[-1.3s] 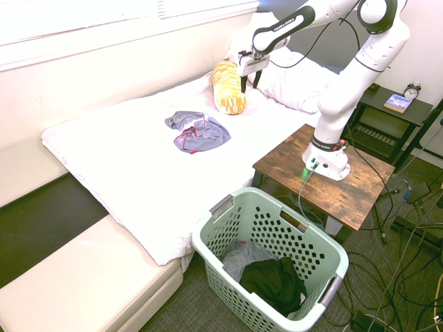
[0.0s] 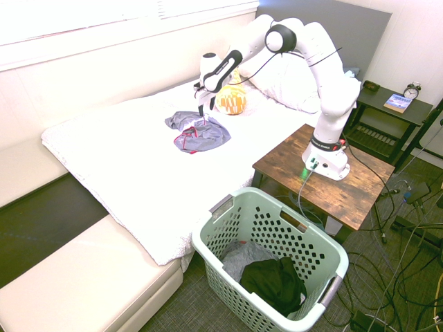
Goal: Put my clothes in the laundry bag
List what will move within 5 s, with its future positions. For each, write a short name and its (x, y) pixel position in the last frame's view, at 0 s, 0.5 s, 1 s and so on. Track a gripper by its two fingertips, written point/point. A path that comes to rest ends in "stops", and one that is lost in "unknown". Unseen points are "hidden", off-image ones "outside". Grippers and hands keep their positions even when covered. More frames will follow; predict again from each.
gray shirt with red trim: (199, 132) (199, 132) (199, 132) (199, 132) (199, 132) (198, 132) (190, 132) (180, 131) (193, 155) (252, 192) (282, 222)
robot gripper: (201, 116)/(211, 109) (202, 134)/(212, 128) (204, 139)/(214, 133) (205, 140)/(214, 137) (206, 140)/(210, 138) (206, 140)/(209, 138) (194, 127)/(197, 125) (179, 110)/(181, 108) (197, 127)/(198, 125) (271, 156)/(270, 151) (303, 167)/(300, 162)

